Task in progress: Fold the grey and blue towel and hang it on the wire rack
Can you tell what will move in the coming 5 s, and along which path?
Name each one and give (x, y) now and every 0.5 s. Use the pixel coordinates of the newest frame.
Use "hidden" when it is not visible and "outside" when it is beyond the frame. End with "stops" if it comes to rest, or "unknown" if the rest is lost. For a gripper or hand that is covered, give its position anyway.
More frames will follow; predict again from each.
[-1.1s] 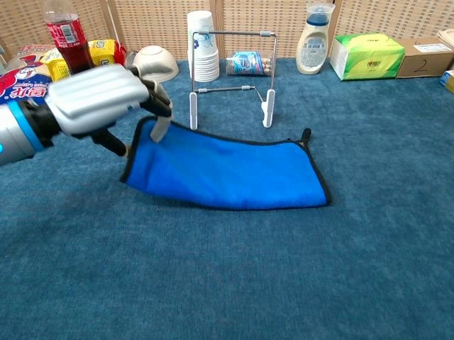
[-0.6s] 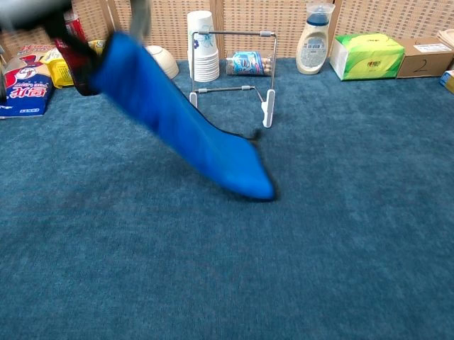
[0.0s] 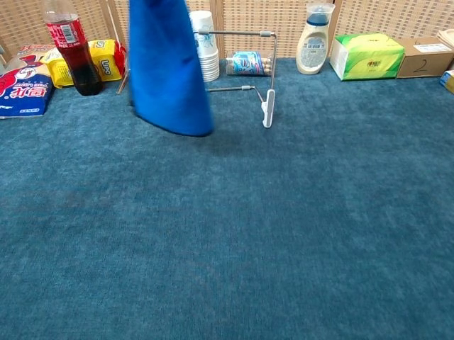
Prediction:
blue towel with black trim: (165, 47) (205, 34) (221, 31) (234, 30) (236, 37) (235, 55) (235, 69) stops
robot's left hand: outside outside outside outside outside outside outside outside (63, 12) outside outside

